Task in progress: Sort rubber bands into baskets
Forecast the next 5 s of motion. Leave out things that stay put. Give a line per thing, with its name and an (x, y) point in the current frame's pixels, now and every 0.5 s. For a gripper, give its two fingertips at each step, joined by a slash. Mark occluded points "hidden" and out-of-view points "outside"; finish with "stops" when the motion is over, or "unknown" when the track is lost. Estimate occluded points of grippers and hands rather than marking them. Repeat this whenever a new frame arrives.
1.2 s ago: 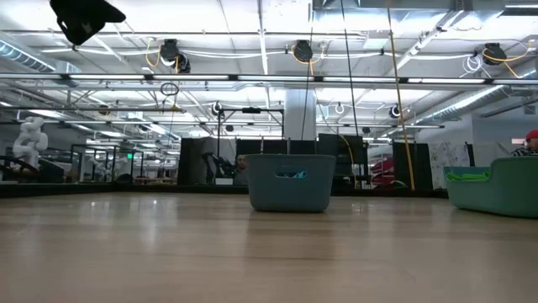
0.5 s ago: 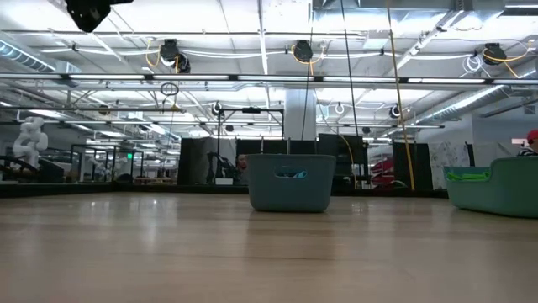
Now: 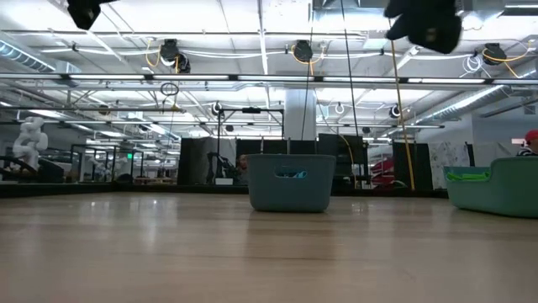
robot's left gripper: outside (125, 24)/(118, 1) (135, 60)/(131, 38) (128, 76)/(125, 54) (128, 75)/(125, 54) (128, 76)/(125, 54) (129, 83)/(127, 64) stops
robot's right gripper: (391, 21)/(392, 39) (344, 37)/(345, 50) (342, 76)/(344, 86) (381, 96)/(383, 106) (406, 102)/(408, 111) (414, 104)/(413, 114) (407, 104)/(405, 114) stops

